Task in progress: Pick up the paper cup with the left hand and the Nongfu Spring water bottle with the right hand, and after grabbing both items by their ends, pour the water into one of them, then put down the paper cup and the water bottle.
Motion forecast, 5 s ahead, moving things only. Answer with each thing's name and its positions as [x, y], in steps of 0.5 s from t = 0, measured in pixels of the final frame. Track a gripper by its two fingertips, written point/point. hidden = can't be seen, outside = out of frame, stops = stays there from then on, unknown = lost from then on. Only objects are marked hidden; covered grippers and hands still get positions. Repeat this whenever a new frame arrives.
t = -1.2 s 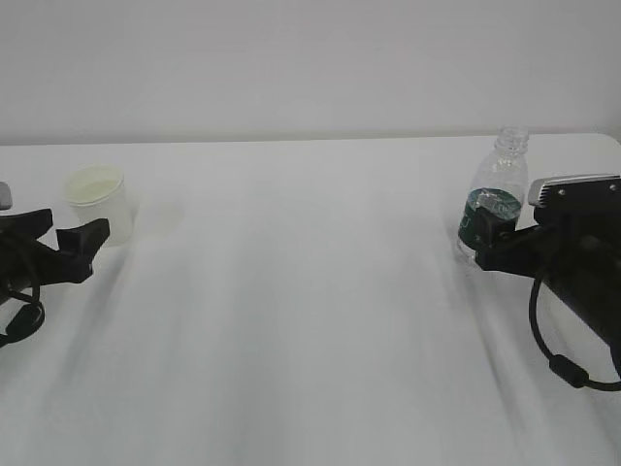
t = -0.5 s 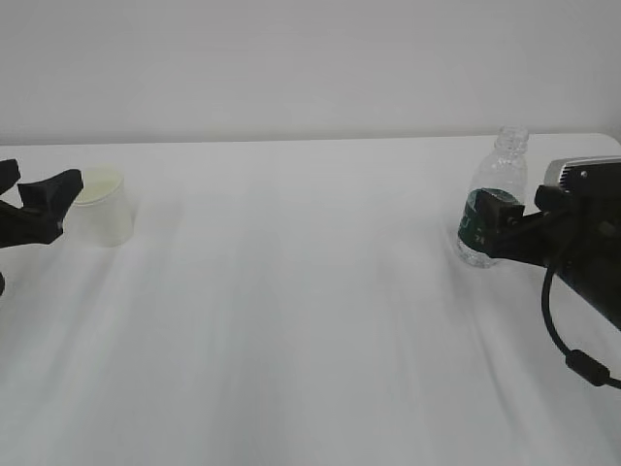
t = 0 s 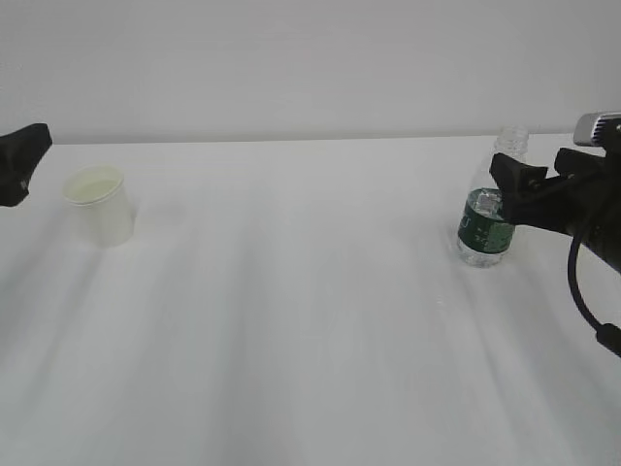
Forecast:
robot's left gripper: outside/[42, 130] outside outside outside stops
robot's right gripper: [496, 167]/[552, 160] [520, 128]/[581, 121] [563, 85]/outside outside outside outside outside outside stops

